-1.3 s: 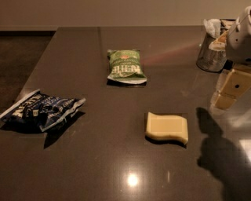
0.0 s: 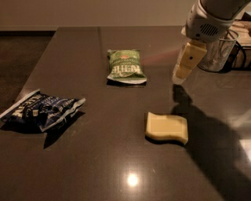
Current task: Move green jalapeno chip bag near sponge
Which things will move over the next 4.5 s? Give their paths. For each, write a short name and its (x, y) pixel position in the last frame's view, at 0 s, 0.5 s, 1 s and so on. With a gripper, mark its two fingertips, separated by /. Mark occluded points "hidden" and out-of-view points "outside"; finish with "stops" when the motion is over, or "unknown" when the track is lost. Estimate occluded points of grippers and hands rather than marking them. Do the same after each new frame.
green jalapeno chip bag: (126, 67) (126, 67) (126, 67) (126, 67) (126, 67) (121, 68) (123, 68) (128, 70) (135, 74) (144, 79)
robot gripper: (177, 82)/(175, 73) (155, 77)/(155, 67) (138, 79)/(141, 67) (127, 82)/(130, 70) (120, 83)/(124, 71) (122, 80)/(124, 74) (126, 77)/(127, 73) (132, 78)/(133, 74) (139, 82)/(140, 79) (148, 88)/(149, 84)

